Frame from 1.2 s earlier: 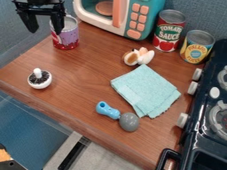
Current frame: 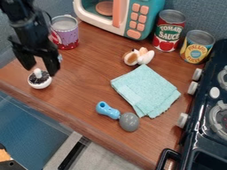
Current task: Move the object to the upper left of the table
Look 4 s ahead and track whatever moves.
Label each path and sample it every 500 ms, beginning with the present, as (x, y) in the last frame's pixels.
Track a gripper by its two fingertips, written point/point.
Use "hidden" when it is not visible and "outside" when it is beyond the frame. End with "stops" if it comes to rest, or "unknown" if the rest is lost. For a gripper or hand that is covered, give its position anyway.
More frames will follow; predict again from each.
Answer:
white toy mushroom: (40, 79) (49, 82) (48, 82) (62, 61) (85, 39) (97, 40) (102, 43) (104, 43) (104, 43)
black robot gripper: (29, 70)/(53, 76) (40, 78)/(54, 83) (41, 79)/(52, 82) (56, 59)/(66, 61) (80, 37)/(89, 39) (93, 37)/(101, 40) (98, 40)/(109, 42) (96, 34)/(115, 38) (87, 18)/(107, 25)

